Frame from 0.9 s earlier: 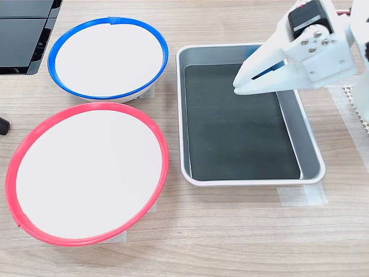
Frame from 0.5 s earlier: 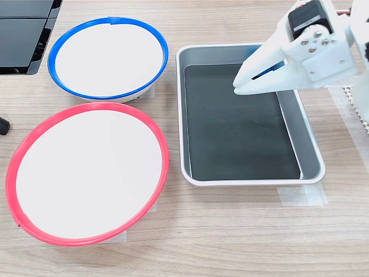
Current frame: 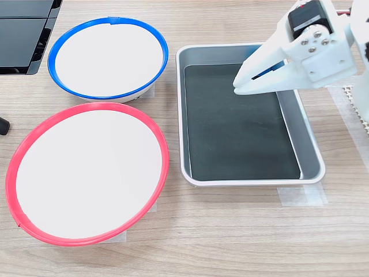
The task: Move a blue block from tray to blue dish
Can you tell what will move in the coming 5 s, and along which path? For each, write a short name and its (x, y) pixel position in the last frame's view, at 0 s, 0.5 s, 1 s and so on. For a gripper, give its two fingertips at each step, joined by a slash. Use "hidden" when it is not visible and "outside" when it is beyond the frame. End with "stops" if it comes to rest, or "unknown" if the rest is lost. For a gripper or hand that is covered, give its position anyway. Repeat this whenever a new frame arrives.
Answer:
blue block: (261, 65) (261, 65) (261, 65) (261, 65) (261, 65) (260, 65) (256, 67) (246, 71) (232, 75) (225, 77) (215, 69)
white robot gripper: (235, 85)/(235, 92) (242, 84)/(243, 90) (265, 56)/(272, 59) (252, 48)/(279, 43) (249, 54)/(278, 49) (246, 58)/(274, 53) (239, 62)/(267, 58) (229, 69)/(257, 64) (217, 70)/(242, 66) (212, 75)/(235, 69) (202, 68)/(223, 62)

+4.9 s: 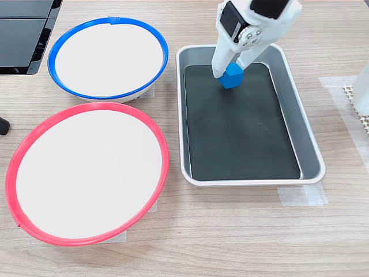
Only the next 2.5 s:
blue block: (231, 76) (152, 40) (101, 41) (102, 74) (111, 76) (111, 76)
white robot gripper: (217, 76)/(239, 68) (139, 35)/(163, 37) (91, 20)/(116, 29) (90, 35)/(115, 44) outside (234, 78)/(235, 85)

